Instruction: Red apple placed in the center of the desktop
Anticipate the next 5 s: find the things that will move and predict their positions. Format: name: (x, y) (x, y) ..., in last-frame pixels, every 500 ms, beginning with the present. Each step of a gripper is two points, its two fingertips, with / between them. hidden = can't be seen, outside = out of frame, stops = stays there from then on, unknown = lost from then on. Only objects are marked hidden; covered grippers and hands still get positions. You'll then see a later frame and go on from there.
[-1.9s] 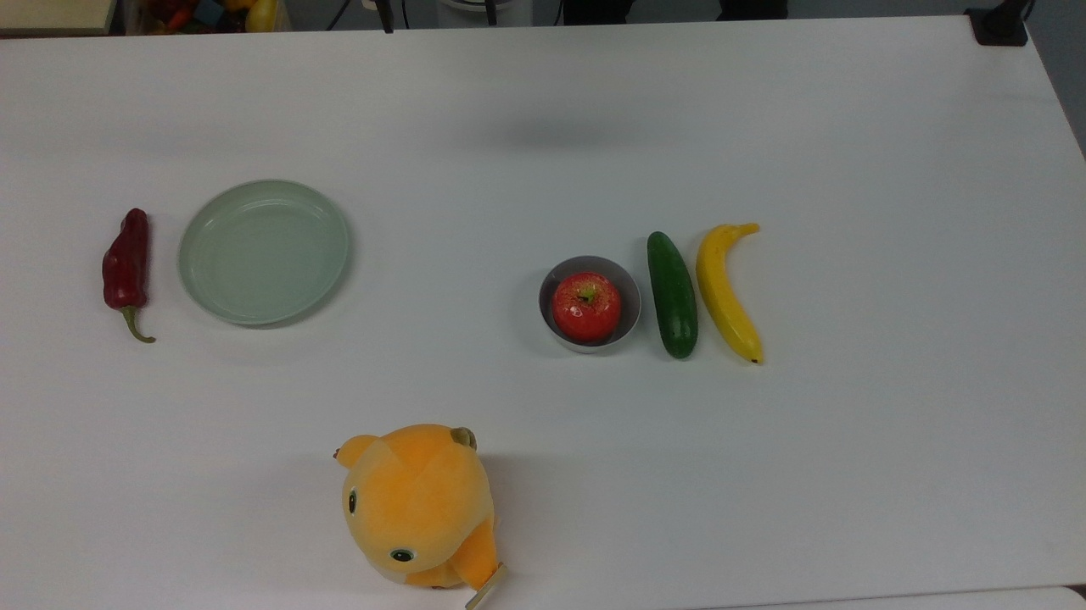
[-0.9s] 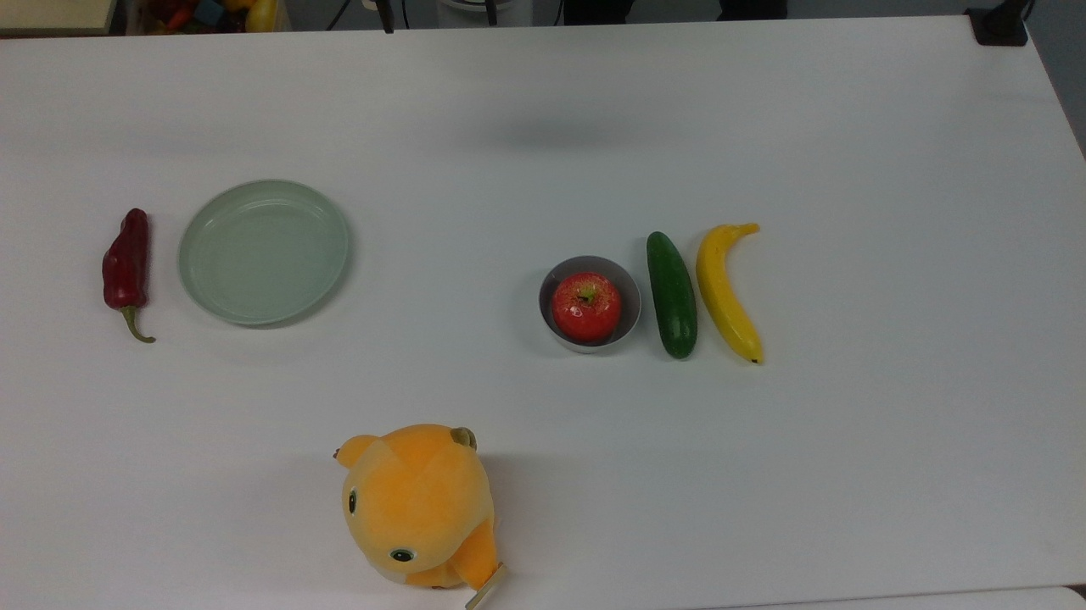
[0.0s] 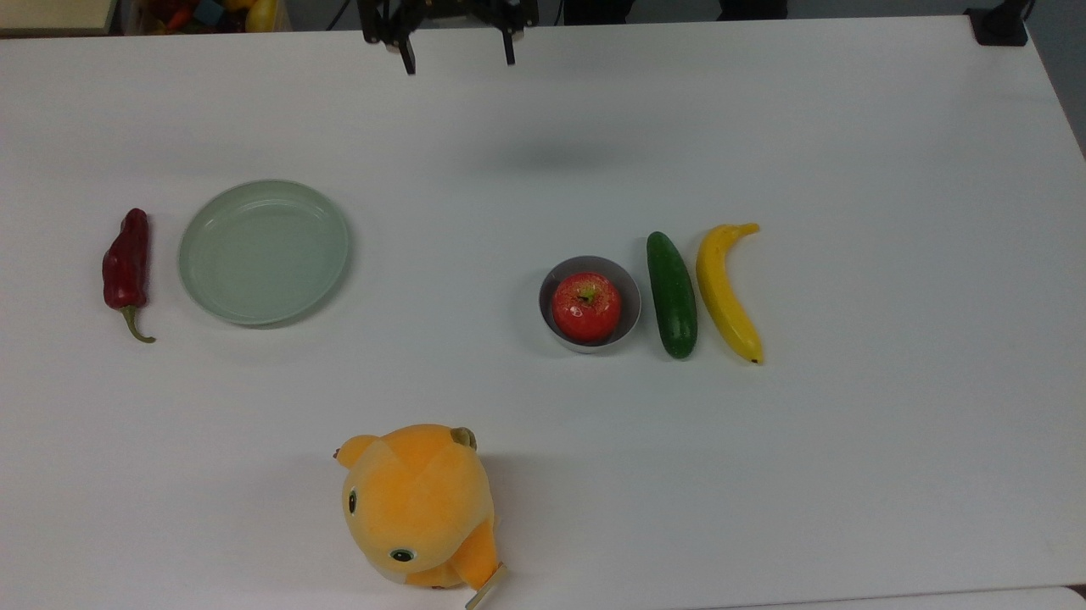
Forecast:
red apple: (587, 307) (587, 307) (587, 307) (587, 307) (587, 307) (586, 308) (588, 308) (591, 307) (590, 279) (561, 196) (476, 92)
gripper: (414, 70)/(505, 61) (479, 166)/(569, 152) (530, 249)/(611, 232) (546, 289)/(622, 272) (554, 304)/(628, 286) (551, 311)/(622, 292) (562, 312)/(617, 297) (564, 312)/(617, 297) (566, 298)/(622, 282) (533, 195)/(597, 182) (434, 80)/(505, 76)

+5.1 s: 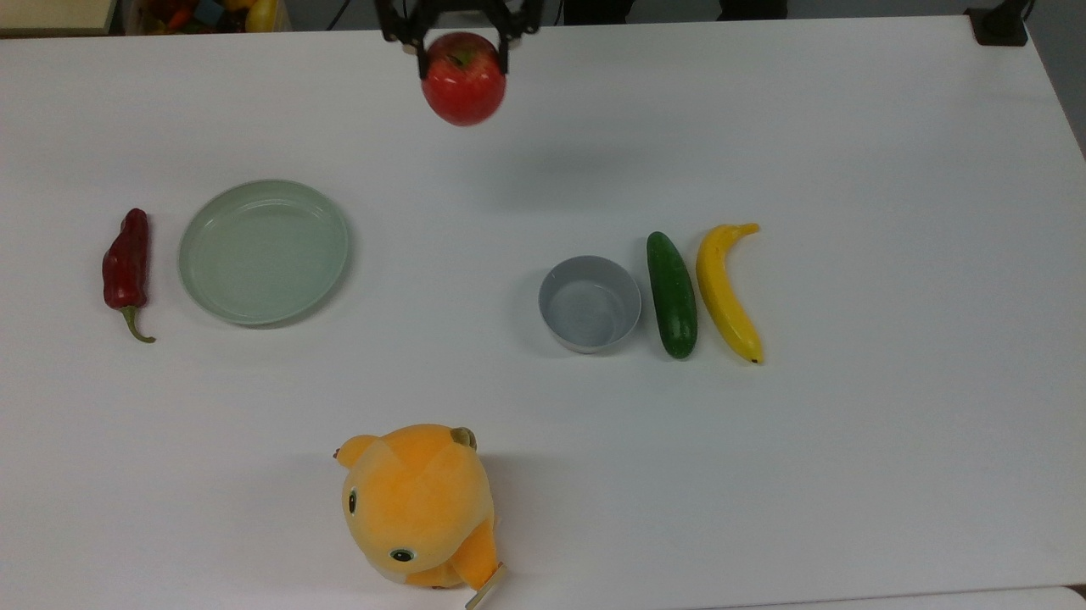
red apple: (463, 80) (411, 65) (411, 110) (418, 157) (417, 172) stops
gripper: (422, 71)/(493, 67) (372, 61)/(436, 55) (378, 109)/(434, 101) (390, 156)/(443, 149) (389, 174)/(442, 168) (376, 161)/(446, 158) (358, 120)/(437, 126) (338, 25)/(428, 37) outside (403, 5)/(499, 7) (391, 20)/(488, 15)

